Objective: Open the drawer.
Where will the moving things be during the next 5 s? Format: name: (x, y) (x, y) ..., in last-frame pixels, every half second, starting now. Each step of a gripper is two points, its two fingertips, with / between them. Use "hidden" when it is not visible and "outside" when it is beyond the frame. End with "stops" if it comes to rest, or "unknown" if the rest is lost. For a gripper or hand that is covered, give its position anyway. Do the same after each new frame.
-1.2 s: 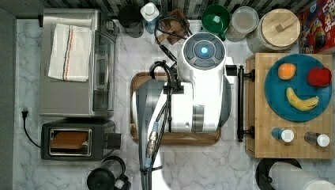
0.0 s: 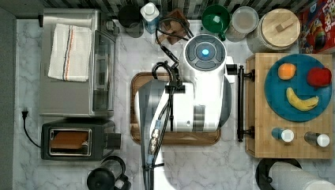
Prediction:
gripper: (203, 92)/(183, 75) (208, 89)/(185, 76) (222, 90)/(198, 80) (238, 93)/(214, 86) (247, 96)/(223, 91) (253, 92)/(228, 88) (260, 90)/(235, 86) (254, 92)/(231, 87) (252, 97)/(229, 93) (246, 103)/(225, 99) (245, 109)/(224, 104)

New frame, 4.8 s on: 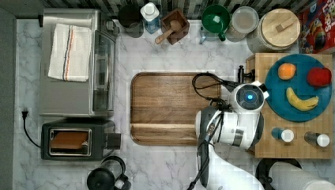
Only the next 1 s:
gripper: (244, 108)/(224, 104) (245, 106)/(224, 100) (239, 101)/(218, 97)

